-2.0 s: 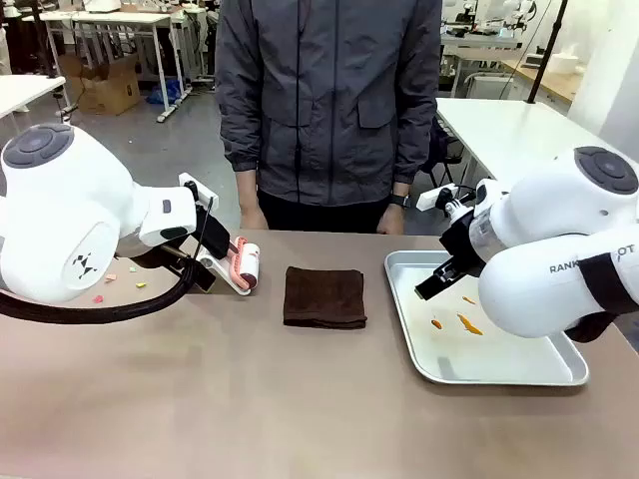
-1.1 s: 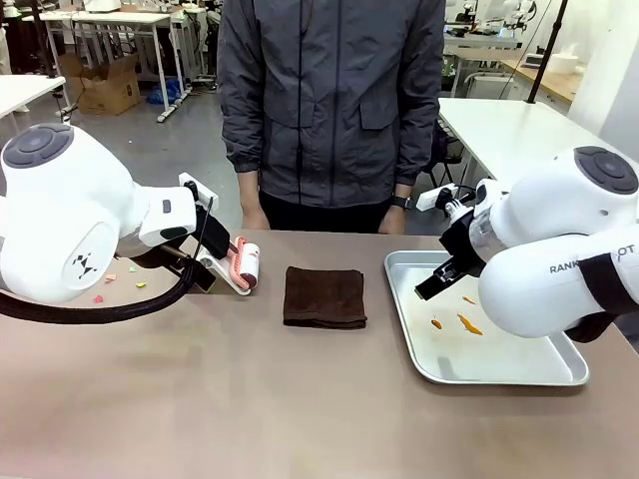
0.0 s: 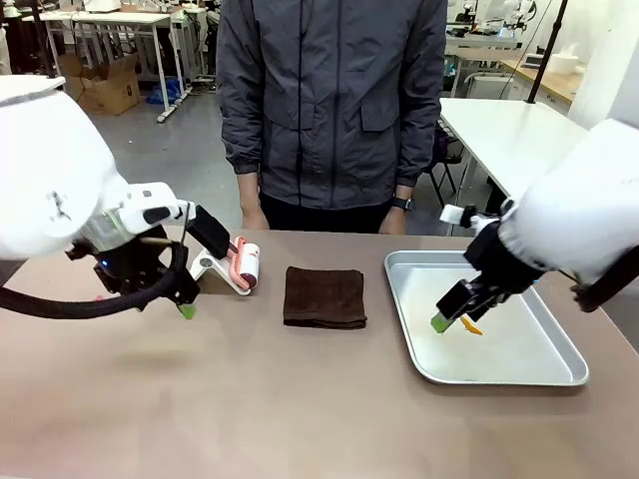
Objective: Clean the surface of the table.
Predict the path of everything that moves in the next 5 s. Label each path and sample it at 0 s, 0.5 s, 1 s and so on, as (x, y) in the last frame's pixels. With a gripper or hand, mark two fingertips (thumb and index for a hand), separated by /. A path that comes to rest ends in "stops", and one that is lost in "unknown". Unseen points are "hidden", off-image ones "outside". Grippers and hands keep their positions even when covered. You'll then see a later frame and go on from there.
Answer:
robot's left gripper: (192, 316)/(148, 308) (155, 235)/(111, 250) (22, 207)/outside outside outside outside (83, 151)/(60, 192) (161, 167)/(130, 197) (192, 197)/(157, 221) (200, 210)/(166, 233) (201, 210)/(167, 233)
robot's right gripper: (470, 318)/(436, 325) (514, 297)/(490, 281) (565, 278)/(557, 244) (589, 287)/(585, 249) (584, 289)/(580, 251) (582, 287)/(577, 250) (520, 245)/(501, 221) (410, 254)/(377, 235) (366, 290)/(324, 276) (358, 303)/(315, 291) (362, 304)/(319, 294)

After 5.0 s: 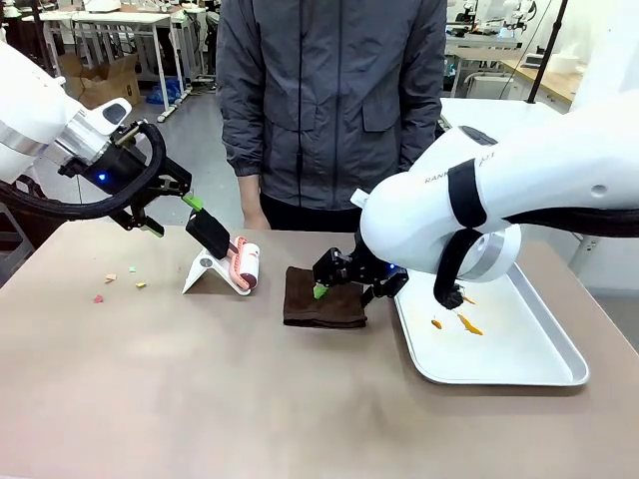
pink lint roller with black handle: (228, 249) (228, 249) (228, 249) (228, 249) (228, 249) (228, 249) (231, 248) (231, 248) (236, 230) (219, 195) (144, 180)
brown cloth: (324, 297) (324, 297) (324, 297) (324, 297) (324, 297) (324, 297) (323, 298) (323, 298) (318, 297) (324, 272) (376, 288)
robot's left gripper: (201, 210)/(167, 233) (211, 211)/(177, 233) (215, 214)/(182, 236) (220, 216)/(188, 238) (220, 224)/(198, 239) (221, 230)/(212, 236) (222, 231)/(214, 236) (222, 231)/(215, 236) (225, 216)/(218, 222) (205, 176)/(200, 184) (118, 162)/(117, 173)
robot's right gripper: (362, 304)/(319, 294) (359, 296)/(316, 287) (356, 297)/(314, 289) (364, 302)/(322, 295) (357, 297)/(326, 292) (352, 301)/(335, 299) (344, 300)/(339, 299) (343, 300)/(340, 299) (335, 293)/(331, 292) (324, 251)/(321, 248) (378, 264)/(376, 261)

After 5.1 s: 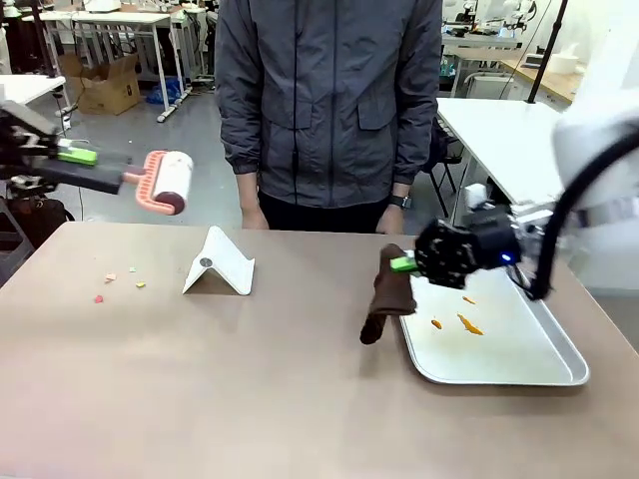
pink lint roller with black handle: (126, 178) (84, 205) (42, 232) (23, 237) (27, 247) (26, 247) (26, 247) (26, 247) (27, 250) (32, 262) (38, 276)
brown cloth: (388, 293) (471, 281) (554, 269) (594, 339) (597, 329) stops
hand on the left: (269, 234)/(260, 244) (269, 234)/(260, 244) (269, 234)/(260, 244) (267, 234)/(258, 245) (266, 233)/(258, 245) (269, 230)/(261, 240) (252, 210)/(229, 213) (210, 191)/(161, 190) (205, 192)/(153, 196) stops
robot's left gripper: (98, 161)/(98, 173) (39, 170)/(44, 183) outside/(3, 236) outside outside outside outside outside outside outside (2, 265)/outside
robot's right gripper: (392, 271)/(390, 268) (481, 246)/(480, 242) (569, 253)/(571, 249) (617, 313)/(618, 309) stops

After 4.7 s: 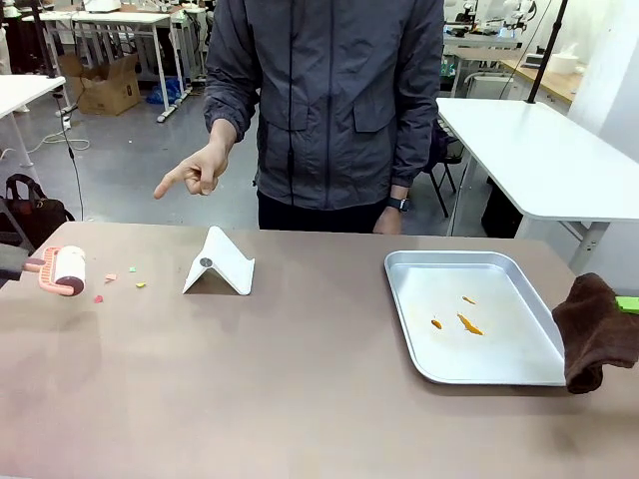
pink lint roller with black handle: (34, 266) (41, 282) (54, 283) (72, 281) (96, 276) (118, 271) (125, 270) (110, 255) (54, 237) (28, 245) (3, 252)
red paper scrap: (98, 298) (98, 298) hidden hidden (120, 277) (157, 274) hidden (156, 260) (107, 237) (71, 242) (36, 246)
peach paper scrap: (110, 277) (110, 277) (110, 277) (110, 277) hidden (138, 258) (156, 253) (137, 242) (95, 214) (63, 217) (31, 220)
hand on the left: (207, 193)/(155, 198) (203, 193)/(153, 198) (206, 195)/(165, 202) (230, 210)/(213, 217) (242, 231)/(236, 242) (231, 239)/(224, 251) (241, 242)/(234, 253) (248, 232)/(241, 245) (276, 233)/(266, 244) (279, 233)/(269, 244) (282, 233)/(273, 244)
hand on the right: (373, 237)/(381, 247) (372, 237)/(380, 247) (368, 235)/(377, 246) (362, 234)/(371, 244) (358, 232)/(368, 242) (373, 235)/(383, 244) (379, 236)/(389, 245) (374, 237)/(383, 247) (386, 238)/(393, 250) (390, 238)/(398, 250) (394, 237)/(402, 250)
robot's left gripper: outside (6, 268)/(0, 278) (18, 273)/(11, 282) (45, 268)/(38, 277) (76, 263)/(70, 271) (99, 260)/(92, 268) (106, 259)/(100, 268) (89, 245)/(84, 254) (14, 229)/(13, 240) outside outside

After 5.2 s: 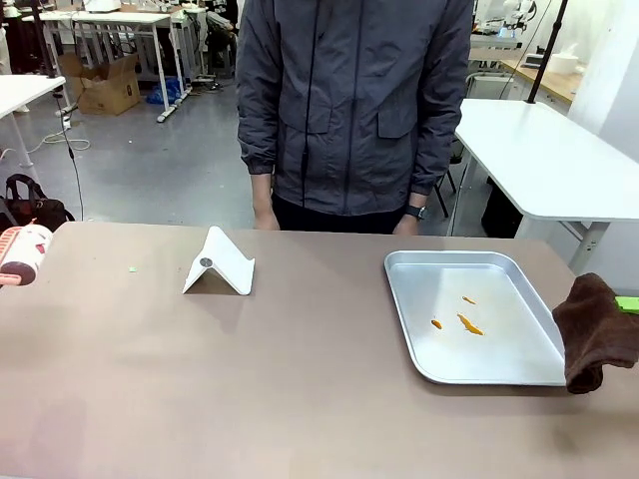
pink lint roller with black handle: (3, 252) (30, 235) (64, 245) (76, 250) (89, 251) (105, 244) (120, 237) (107, 215) (60, 227) (30, 252) (34, 254)
red paper scrap: (40, 249) (80, 236) hidden hidden hidden hidden (160, 237) (143, 216) (103, 227) (71, 251) (75, 252)
peach paper scrap: (33, 222) (64, 215) (93, 233) hidden hidden hidden hidden hidden hidden hidden hidden
green paper scrap: (132, 269) (132, 269) (132, 269) (132, 269) (132, 269) hidden hidden hidden hidden (98, 250) (102, 251)
robot's left gripper: outside outside (41, 234)/(35, 243) (55, 240)/(48, 248) (71, 240)/(64, 248) (97, 237)/(90, 244) (114, 231)/(107, 238) (85, 195)/(81, 204) (19, 227)/(19, 237) outside outside

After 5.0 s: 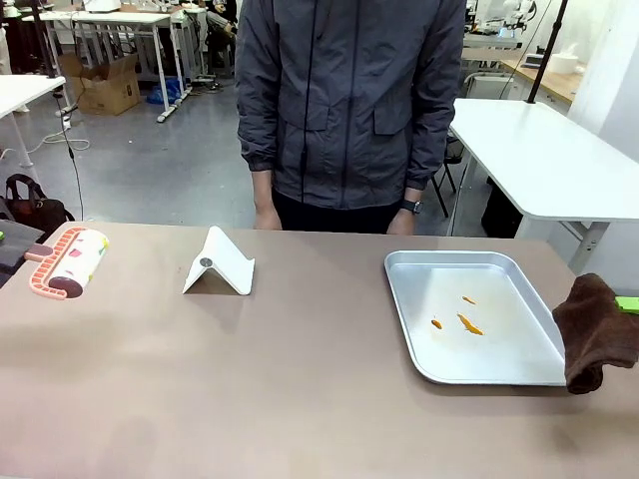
brown cloth: (594, 330) (594, 330) (594, 330) (555, 313) (524, 301) (507, 306) (491, 311) (481, 311) (454, 325) (465, 320) (476, 315)
robot's right gripper: (615, 309)/(616, 305) (615, 309)/(616, 305) (613, 309)/(615, 305) (559, 279)/(558, 276) (528, 282)/(526, 281) (509, 284)/(506, 283) (479, 299)/(476, 298) (459, 306)/(456, 305) (434, 320)/(432, 319) (444, 330)/(442, 330) (463, 313)/(460, 313)

